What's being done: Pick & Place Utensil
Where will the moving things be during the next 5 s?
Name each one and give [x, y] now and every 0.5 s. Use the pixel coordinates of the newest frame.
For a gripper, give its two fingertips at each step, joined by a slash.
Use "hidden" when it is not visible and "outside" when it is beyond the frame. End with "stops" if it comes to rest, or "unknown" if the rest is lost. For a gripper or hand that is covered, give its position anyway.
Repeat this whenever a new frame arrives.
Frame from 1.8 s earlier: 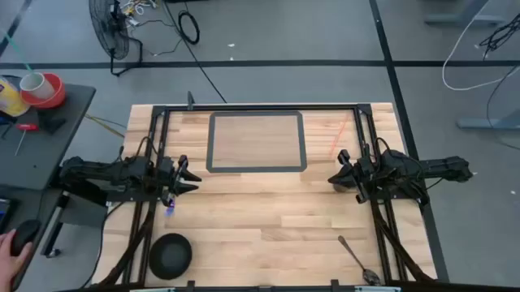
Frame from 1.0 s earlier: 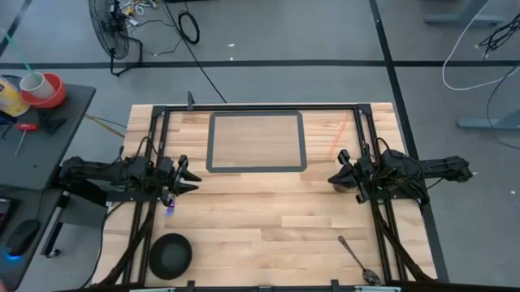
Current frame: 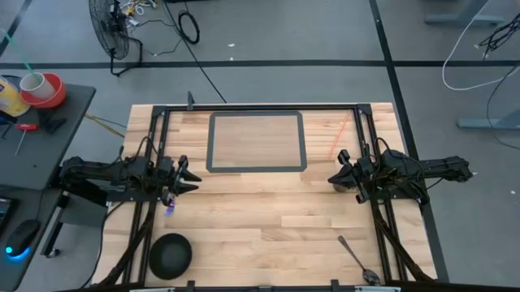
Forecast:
robot's left gripper: [202, 182]/[200, 188] [203, 184]/[200, 190] [200, 195]/[196, 200] [202, 209]/[198, 215] [201, 255]/[199, 262] [176, 287]/outside [176, 271]/[175, 283] [176, 269]/[176, 283] [174, 271]/[174, 283] [174, 273]/[174, 280] [173, 276]/[173, 278]

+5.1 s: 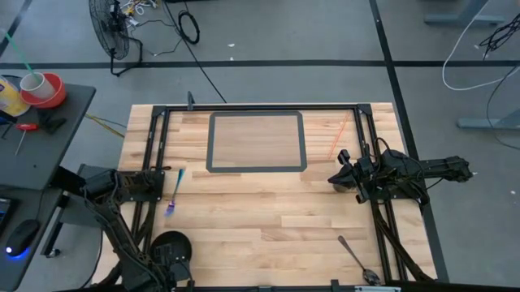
black bowl: [171, 253] [171, 253] [172, 252] [177, 247] [199, 230] [220, 213] [240, 173] [251, 127] [255, 131] stops
robot's left gripper: [173, 276]/[173, 278] [173, 276]/[173, 278] [173, 277]/[173, 277] [176, 273]/[176, 273] [190, 263]/[190, 263] [216, 234]/[216, 234] [235, 192]/[234, 192] [249, 146]/[249, 146] stops

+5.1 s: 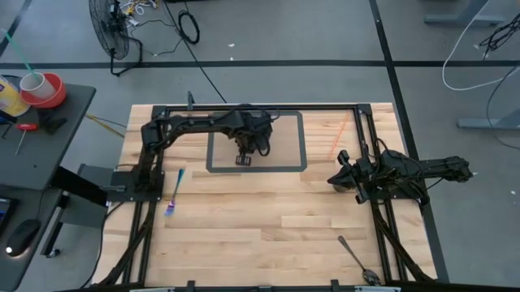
robot's left gripper: [251, 150]/[251, 151] [252, 150]/[252, 151] [252, 143]/[250, 150] [242, 143]/[241, 153] [237, 155]/[236, 164] [240, 157]/[238, 168] [227, 163]/[225, 174] stops
robot's right gripper: [328, 182]/[328, 181] [328, 182]/[328, 181] [328, 182]/[328, 181] [328, 182]/[328, 181] [328, 182]/[328, 181] [328, 182]/[328, 181] [341, 158]/[341, 157] [320, 169]/[319, 169] [309, 215]/[309, 215] [348, 228]/[350, 227] [348, 208]/[365, 201]

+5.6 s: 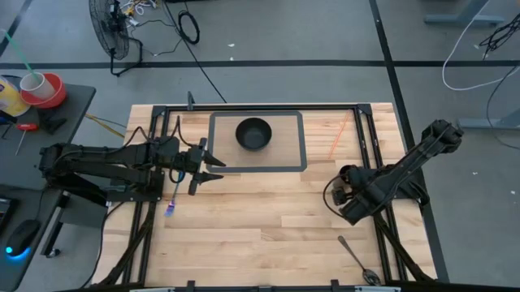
dark metal cup: [347, 178] [348, 176] [344, 166] [327, 139] [307, 123] [290, 111] stops
robot's right gripper: [341, 190]/[361, 186] [337, 178]/[357, 174] [331, 174]/[347, 170] [310, 131]/[327, 125] [284, 105]/[298, 98] [284, 110]/[297, 103] [282, 112]/[295, 107] [280, 110]/[297, 103] [289, 100]/[306, 94] [328, 104]/[345, 104] [332, 121]/[344, 124]

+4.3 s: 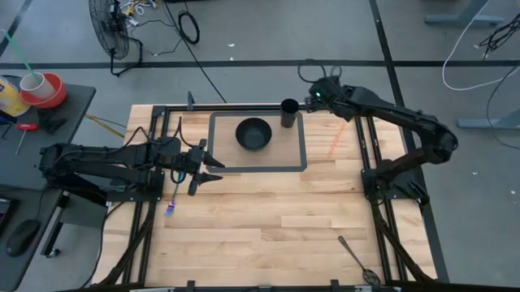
orange straw: [339, 135] [339, 135] [339, 135] [338, 137] [336, 146] [331, 161] [328, 171] [328, 173] [326, 168] [317, 128] [302, 95]
robot's right gripper: [318, 98]/[337, 94] [327, 119]/[341, 121] [335, 123]/[345, 127] [337, 131]/[342, 133] [335, 142]/[335, 142] [326, 166]/[328, 166] [321, 154]/[326, 154] [323, 155]/[324, 155] [321, 155]/[321, 155] [317, 117]/[317, 117] [301, 79]/[301, 79]

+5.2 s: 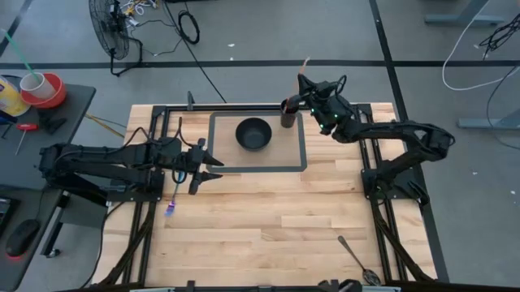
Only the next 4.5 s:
orange straw: [296, 84] [295, 92] [292, 102] [290, 106] [284, 112] stops
robot's right gripper: [299, 75]/[299, 75] [298, 79]/[298, 79] [294, 87]/[299, 85] [293, 115]/[301, 107] [308, 204]/[313, 197] [349, 257]/[356, 251] [356, 261]/[363, 256] [359, 271]/[367, 266] [359, 269]/[363, 265] [350, 263]/[350, 263]

